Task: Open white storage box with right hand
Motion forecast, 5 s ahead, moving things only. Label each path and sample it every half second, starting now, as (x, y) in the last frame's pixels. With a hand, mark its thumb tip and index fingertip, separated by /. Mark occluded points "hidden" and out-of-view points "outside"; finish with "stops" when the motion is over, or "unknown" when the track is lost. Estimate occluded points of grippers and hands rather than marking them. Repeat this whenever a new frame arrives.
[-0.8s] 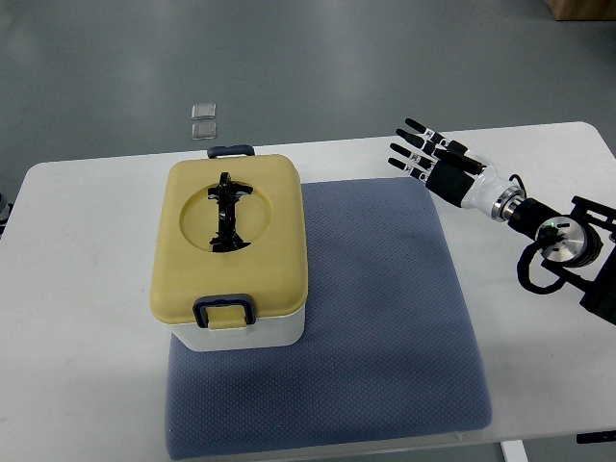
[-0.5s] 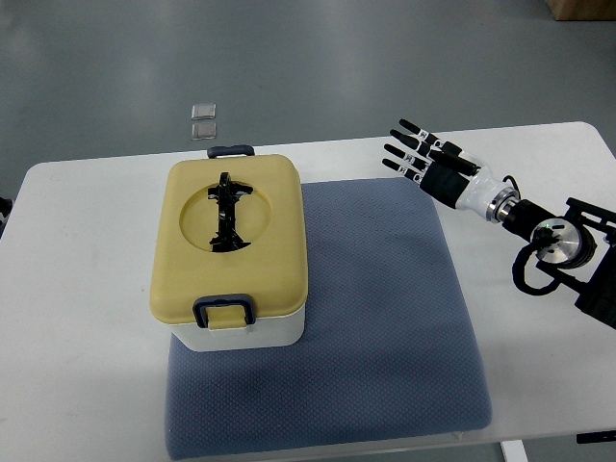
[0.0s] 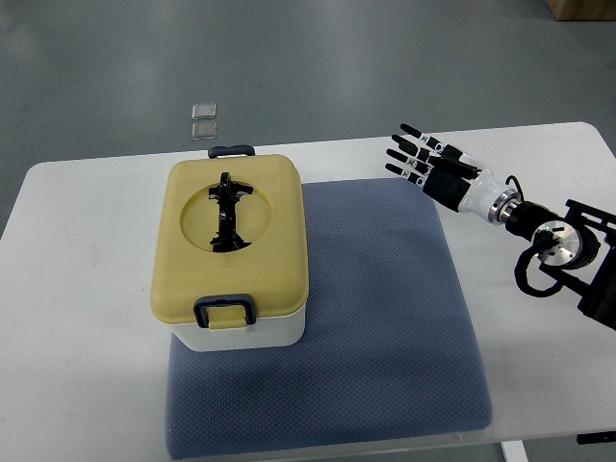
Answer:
yellow lid with black handle: (230, 236) (230, 236) (230, 236) (230, 236) (230, 236) (230, 236) (230, 236) (230, 236) (231, 236) (224, 195) (310, 139)
right robot hand: (431, 159)/(401, 126) (386, 148)/(354, 91) (340, 136)/(307, 55) (304, 151)/(252, 80) (273, 183)/(192, 145) (249, 211)/(147, 199) (252, 215)/(155, 203) (248, 212)/(179, 207) (242, 203)/(216, 212) (241, 145)/(212, 149) (322, 90)/(293, 91)

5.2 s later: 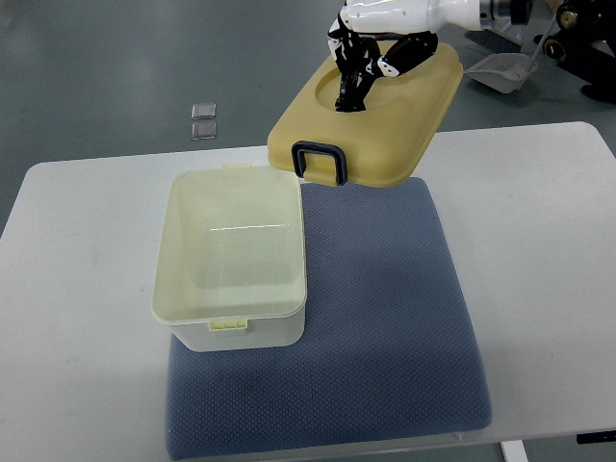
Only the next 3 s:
yellow lid with black handle: (367, 113) (420, 171) (412, 214) (407, 245) stops
right robot hand: (373, 69)/(346, 70) (440, 132)/(417, 129) (431, 178)/(382, 150) (424, 203)/(360, 156) (409, 176)/(366, 116) (394, 126)/(378, 68) (424, 103)/(394, 77)

